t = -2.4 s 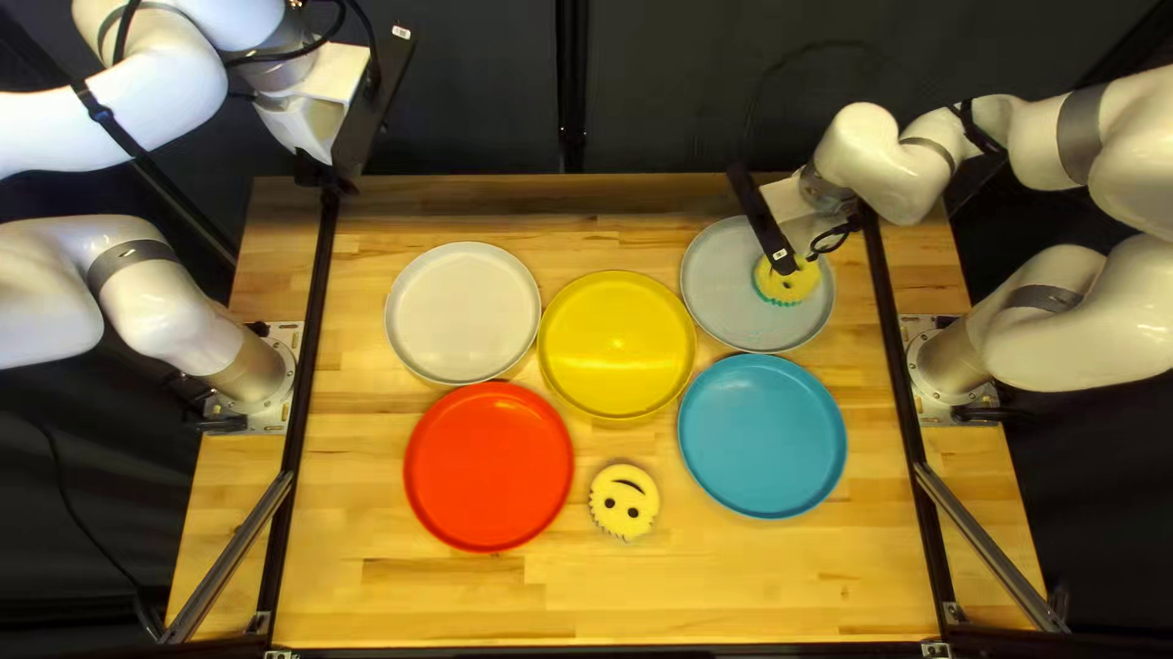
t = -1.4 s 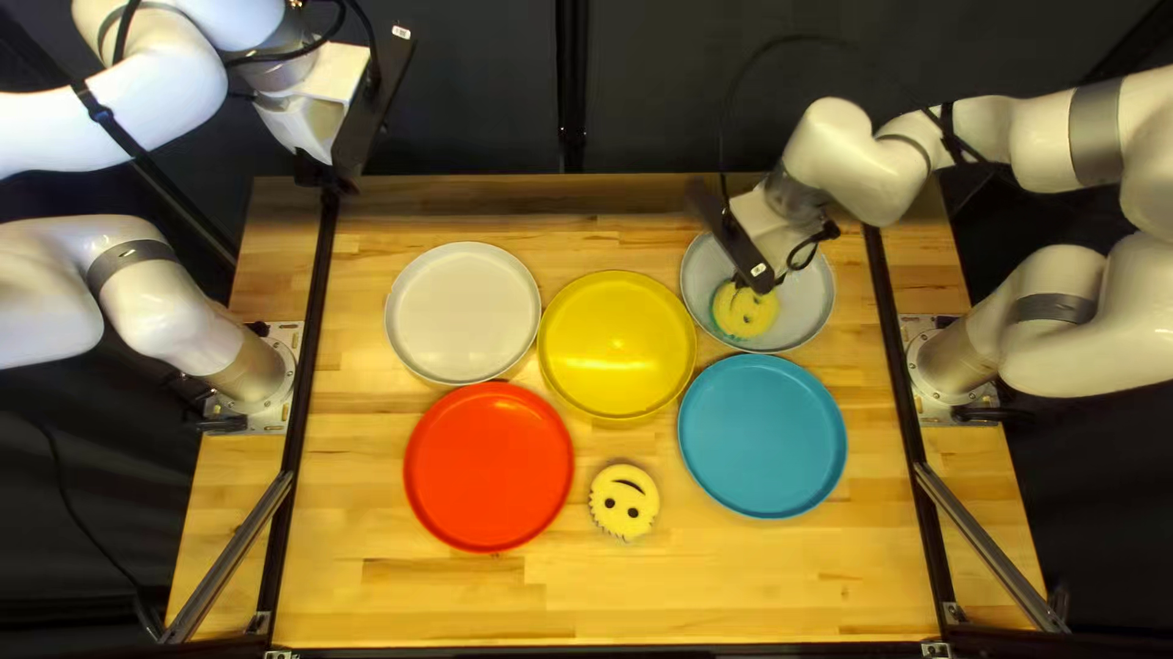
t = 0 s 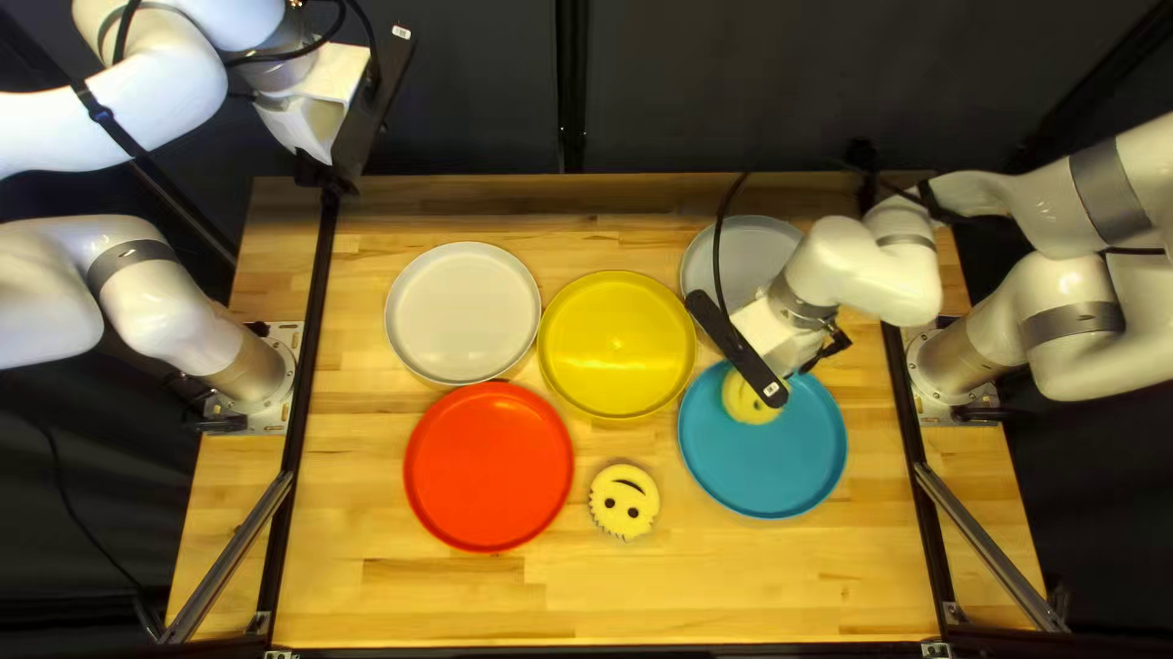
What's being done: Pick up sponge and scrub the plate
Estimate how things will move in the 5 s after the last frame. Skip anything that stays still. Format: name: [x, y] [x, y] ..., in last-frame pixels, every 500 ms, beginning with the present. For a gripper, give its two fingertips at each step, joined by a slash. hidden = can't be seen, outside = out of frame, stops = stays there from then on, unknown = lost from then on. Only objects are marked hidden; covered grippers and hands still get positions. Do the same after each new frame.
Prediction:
yellow and teal smiley sponge: [753, 394] [763, 398] [773, 403] [748, 410] [764, 416] [784, 421] [787, 427] [790, 433] [768, 436] [740, 448] [754, 465]
robot's right gripper: [752, 364]/[752, 364] [771, 373]/[771, 373] [770, 378]/[770, 378] [741, 381]/[741, 381] [757, 386]/[757, 386] [766, 390]/[766, 390] [723, 394]/[723, 394] [765, 402]/[765, 402] [770, 407]/[770, 407] [715, 410]/[715, 410] [745, 440]/[745, 440]

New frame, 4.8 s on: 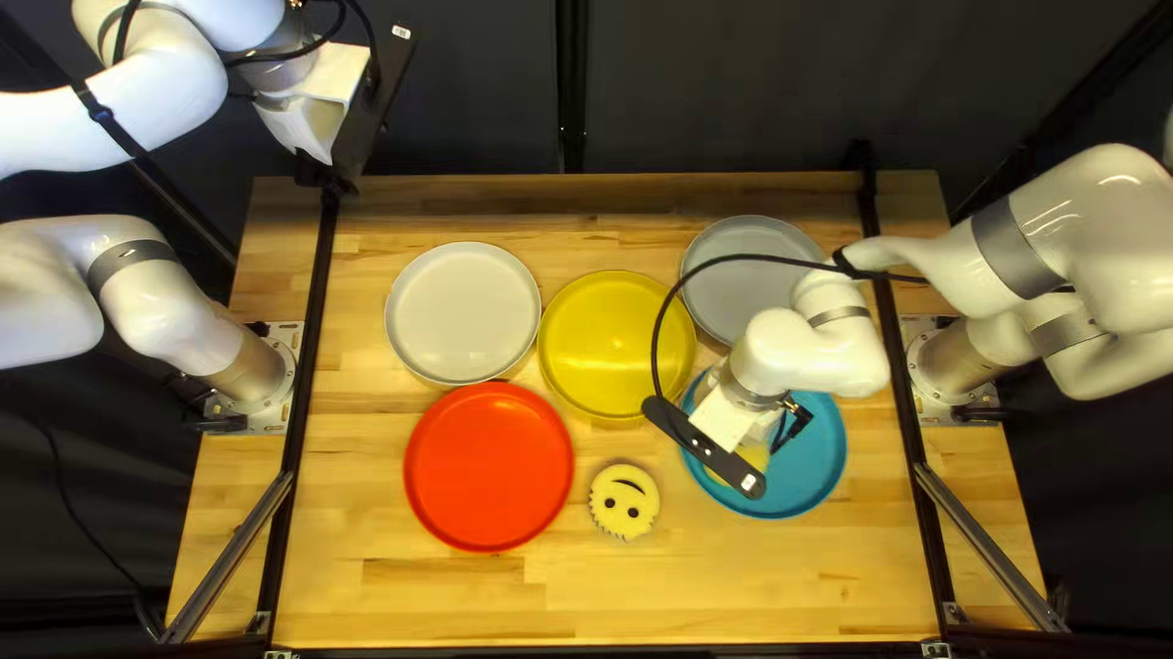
yellow and teal smiley sponge: [733, 459] [774, 470] [751, 454] [740, 441] [743, 432] [746, 424] [766, 431] [773, 431] [754, 415] [767, 419] [777, 420]
robot's right gripper: [721, 427]/[721, 427] [763, 439]/[763, 439] [723, 406]/[723, 406] [745, 435]/[745, 435] [745, 417]/[745, 417] [732, 390]/[732, 390] [774, 423]/[774, 423] [754, 399]/[754, 399] [746, 390]/[746, 390] [783, 424]/[783, 424] [765, 394]/[765, 394]

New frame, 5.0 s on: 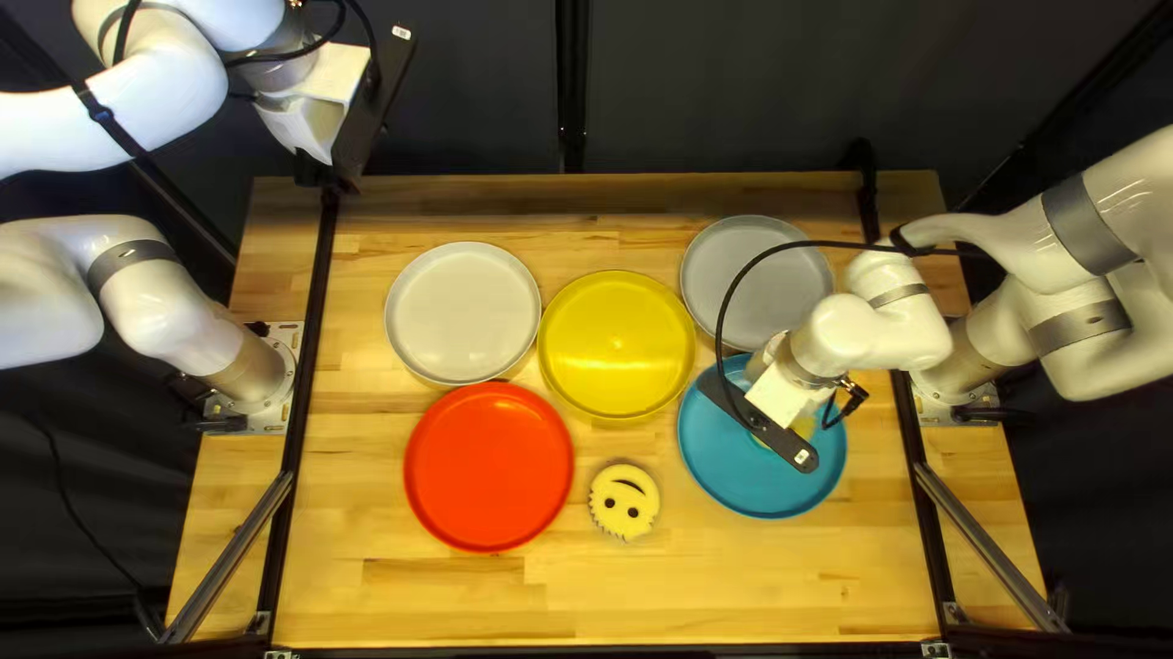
yellow and teal smiley sponge: [779, 423] [783, 418] [805, 443] [805, 449] [792, 439] [785, 428] [784, 417] [779, 431] [785, 451] [756, 418] [740, 428]
robot's right gripper: [768, 396]/[768, 396] [766, 379]/[766, 379] [796, 417]/[796, 417] [771, 400]/[771, 400] [753, 382]/[753, 382] [785, 411]/[785, 411] [777, 380]/[777, 380] [769, 395]/[769, 395] [784, 432]/[784, 432] [745, 387]/[745, 387] [741, 411]/[741, 411]

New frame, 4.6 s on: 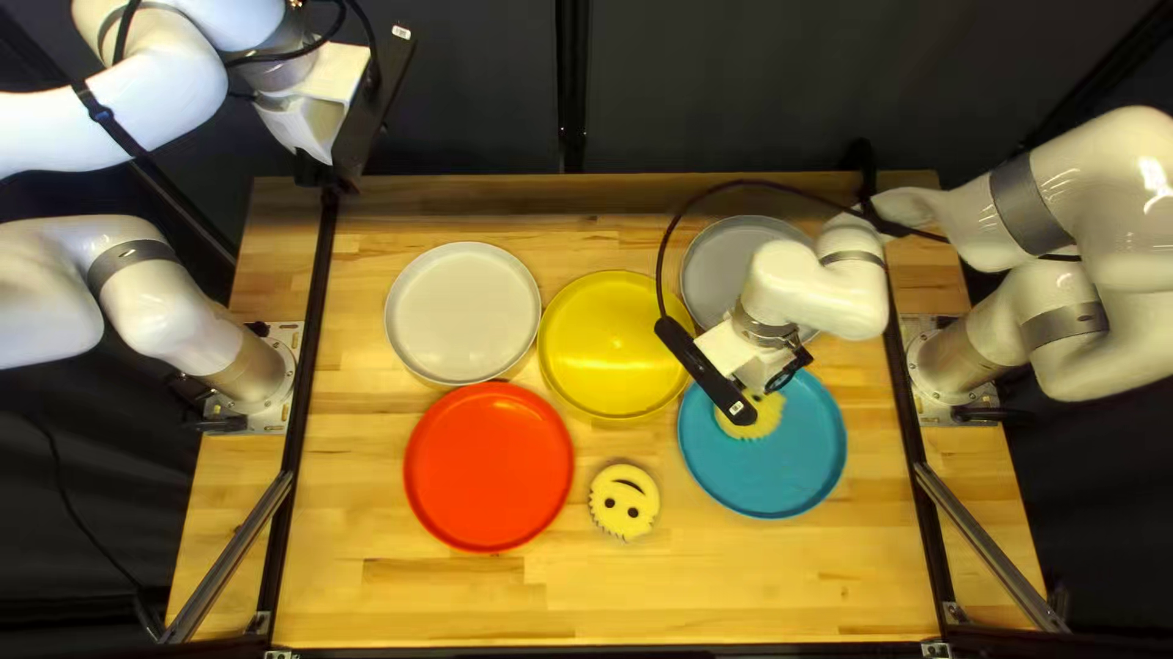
yellow and teal smiley sponge: [748, 408] [739, 433] [734, 446] [736, 439] [745, 445] [747, 425] [748, 406] [754, 412] [761, 418] [776, 435] [793, 452]
robot's right gripper: [741, 382]/[741, 382] [737, 421]/[737, 421] [719, 403]/[719, 403] [724, 384]/[724, 384] [737, 433]/[737, 433] [740, 396]/[740, 396] [740, 382]/[740, 382] [758, 438]/[758, 438] [758, 403]/[758, 403] [763, 375]/[763, 375] [788, 427]/[788, 427]

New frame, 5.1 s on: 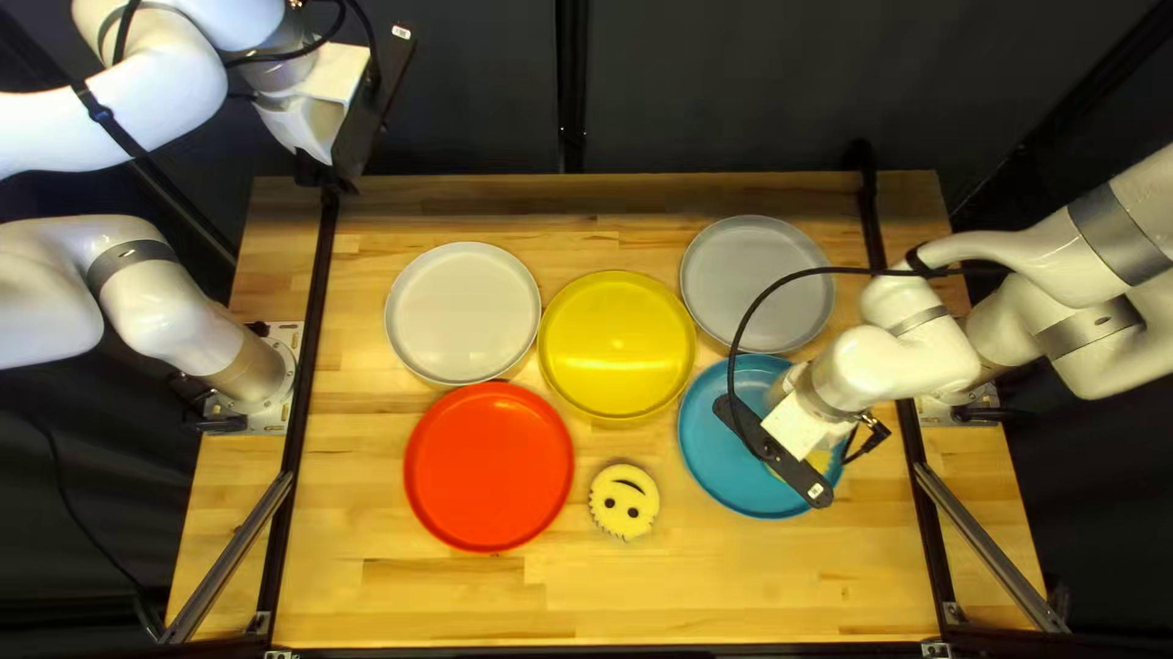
yellow and teal smiley sponge: [797, 454] [773, 410] [784, 417] [788, 432] [742, 397] [698, 361] [678, 349] [648, 350] [642, 339] [632, 313] [626, 309]
robot's right gripper: [787, 425]/[787, 425] [763, 381]/[763, 381] [774, 388]/[774, 388] [786, 408]/[786, 408] [740, 376]/[740, 376] [680, 321]/[680, 321] [679, 320]/[679, 320] [644, 319]/[644, 319] [639, 318]/[639, 318] [625, 283]/[625, 283] [643, 318]/[643, 318]

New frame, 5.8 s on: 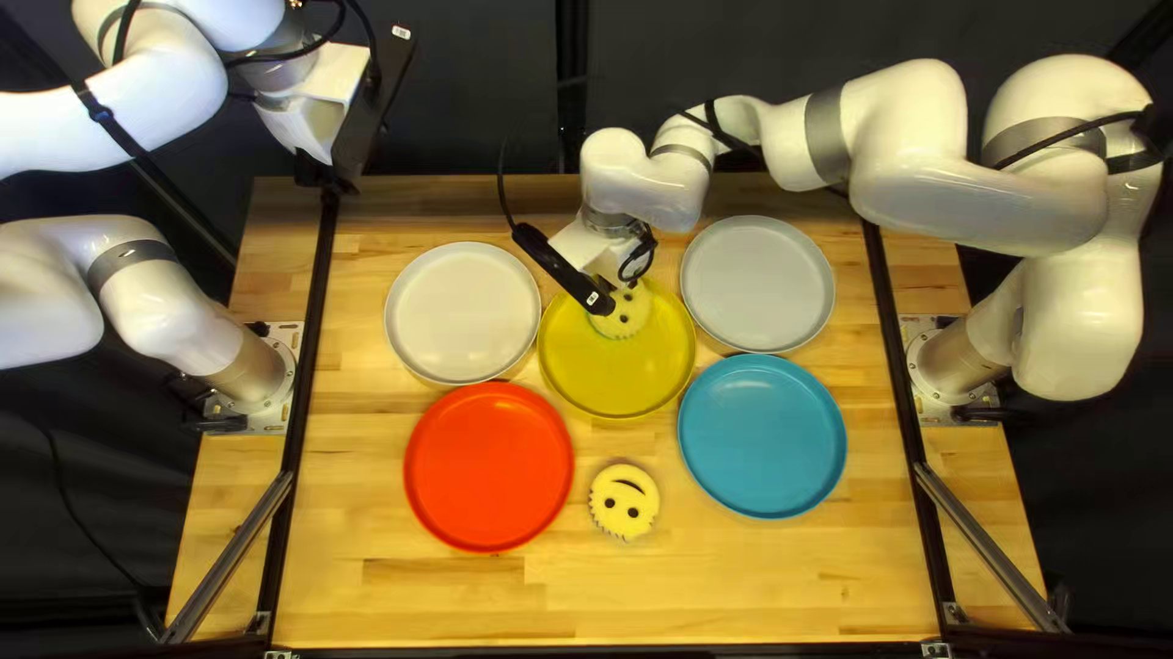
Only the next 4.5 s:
yellow and teal smiley sponge: [618, 308] [633, 330] [642, 348] [628, 350] [618, 357] [604, 327] [600, 326] [603, 333] [607, 340] [611, 346]
robot's right gripper: [612, 283]/[612, 283] [633, 317]/[633, 317] [632, 310]/[632, 310] [607, 289]/[607, 289] [609, 334]/[609, 334] [594, 303]/[594, 303] [595, 293]/[595, 293] [586, 323]/[586, 323] [590, 279]/[590, 279] [606, 310]/[606, 310]

